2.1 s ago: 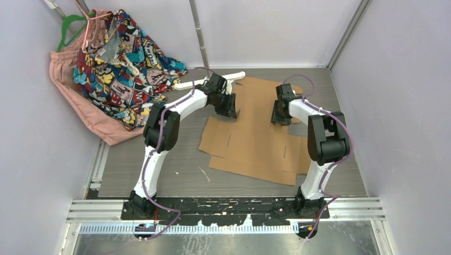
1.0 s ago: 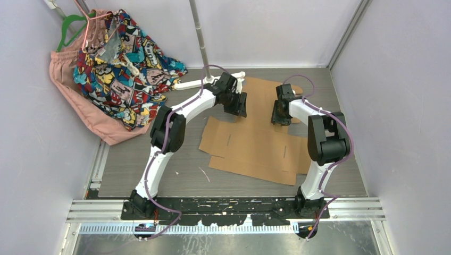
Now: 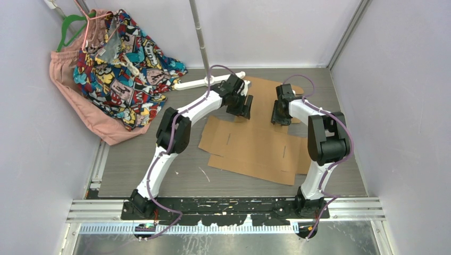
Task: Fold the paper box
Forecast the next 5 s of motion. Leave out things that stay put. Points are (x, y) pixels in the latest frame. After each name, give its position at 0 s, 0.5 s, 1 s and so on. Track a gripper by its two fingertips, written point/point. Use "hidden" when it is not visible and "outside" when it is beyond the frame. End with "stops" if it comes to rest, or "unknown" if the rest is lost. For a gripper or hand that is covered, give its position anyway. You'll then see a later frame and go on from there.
brown cardboard box blank: (258, 133) (258, 133) (258, 133) (257, 132) (257, 132) (256, 131) (257, 126) (258, 125) (259, 124) (261, 122) (268, 115)
robot's left gripper: (240, 116)/(250, 118) (241, 116)/(251, 120) (240, 117)/(251, 122) (240, 117)/(251, 122) (240, 117)/(251, 122) (243, 114)/(254, 119) (243, 109)/(254, 112) (240, 105)/(251, 108) (239, 113)/(251, 118) (246, 141)/(257, 146) (256, 131)/(266, 136)
robot's right gripper: (274, 124)/(281, 125) (274, 124)/(281, 125) (273, 124)/(281, 125) (272, 124)/(280, 126) (271, 125)/(280, 126) (270, 125)/(279, 126) (270, 120)/(280, 122) (274, 107)/(286, 110) (280, 121)/(294, 126) (282, 125)/(296, 132) (280, 137)/(293, 145)

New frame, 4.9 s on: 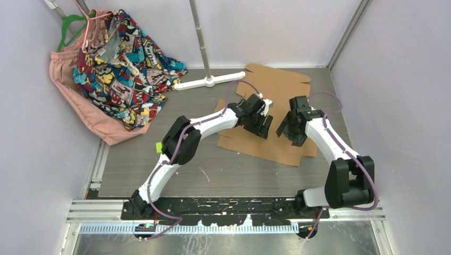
robot's left gripper: (256, 132)/(266, 137) (251, 126)/(261, 129) (249, 120)/(259, 123) (250, 119)/(259, 121) (249, 119)/(259, 121) (249, 119)/(259, 121) (249, 119)/(259, 121) (249, 119)/(259, 121) (249, 119)/(259, 121) (248, 119)/(258, 122) (233, 120)/(246, 124)
robot's right gripper: (280, 136)/(292, 144) (286, 143)/(296, 152) (286, 147)/(297, 156) (286, 156)/(296, 164) (283, 152)/(293, 161) (278, 150)/(289, 158) (269, 146)/(281, 153) (266, 148)/(276, 153) (264, 150)/(274, 154) stops

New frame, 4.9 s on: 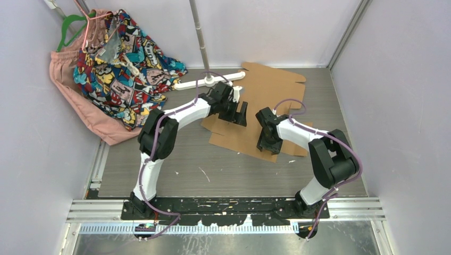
robot's left gripper: (233, 121)/(247, 125) (220, 126)/(234, 129) (211, 133)/(219, 134) (212, 135)/(220, 135) (212, 135)/(221, 135) (213, 134)/(221, 133) (216, 132)/(224, 131) (238, 141)/(246, 141) (217, 126)/(232, 126) (213, 133)/(217, 132) (211, 136)/(215, 135)

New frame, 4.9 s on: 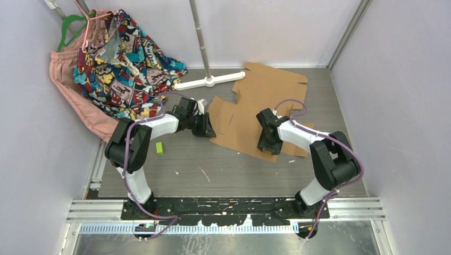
robot's left gripper: (212, 136)/(215, 135) (208, 136)/(217, 135) (213, 134)/(222, 132) (217, 139)/(223, 138) (217, 142)/(225, 141) (220, 136)/(227, 136) (226, 139)/(234, 139) (228, 141)/(233, 141) (228, 141)/(238, 144) stops

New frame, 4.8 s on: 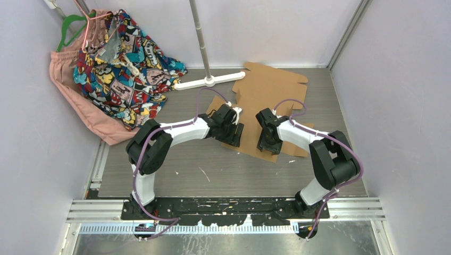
brown cardboard box blank: (263, 113) (260, 113) (258, 113) (258, 113) (258, 113) (258, 113) (258, 113) (256, 114) (254, 115) (251, 116) (249, 118)
robot's left gripper: (228, 141)/(238, 145) (228, 141)/(238, 145) (227, 126)/(238, 130) (207, 113)/(221, 115) (199, 101)/(214, 102) (190, 103)/(204, 103) (190, 105)/(204, 105) (191, 106)/(205, 105) (193, 106)/(206, 106) (194, 107)/(207, 107) (198, 108)/(211, 109)
robot's right gripper: (262, 152)/(272, 155) (262, 152)/(271, 155) (250, 136)/(260, 140) (268, 117)/(283, 126) (288, 105)/(300, 118) (292, 101)/(302, 113) (295, 100)/(303, 111) (294, 100)/(298, 106) (291, 100)/(293, 105) (288, 102)/(290, 106) (285, 100)/(286, 103)

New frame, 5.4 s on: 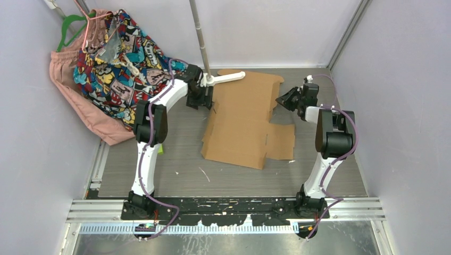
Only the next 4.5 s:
brown cardboard box blank: (246, 120) (253, 123) (263, 123) (265, 119) (257, 114) (251, 117) (245, 122) (242, 123) stops
robot's left gripper: (199, 109)/(212, 109) (203, 109)/(216, 110) (207, 107)/(220, 108) (206, 107)/(220, 107) (190, 79)/(205, 78) (200, 77)/(214, 76) (192, 78)/(203, 77) (196, 65)/(201, 65) (197, 68)/(201, 67) (201, 72)/(202, 71)
robot's right gripper: (277, 100)/(278, 100) (288, 106)/(288, 106) (307, 107)/(307, 107) (307, 98)/(307, 98) (297, 87)/(297, 87) (283, 86)/(283, 86) (273, 87)/(273, 87) (267, 87)/(267, 87) (264, 86)/(264, 86) (262, 86)/(262, 86)

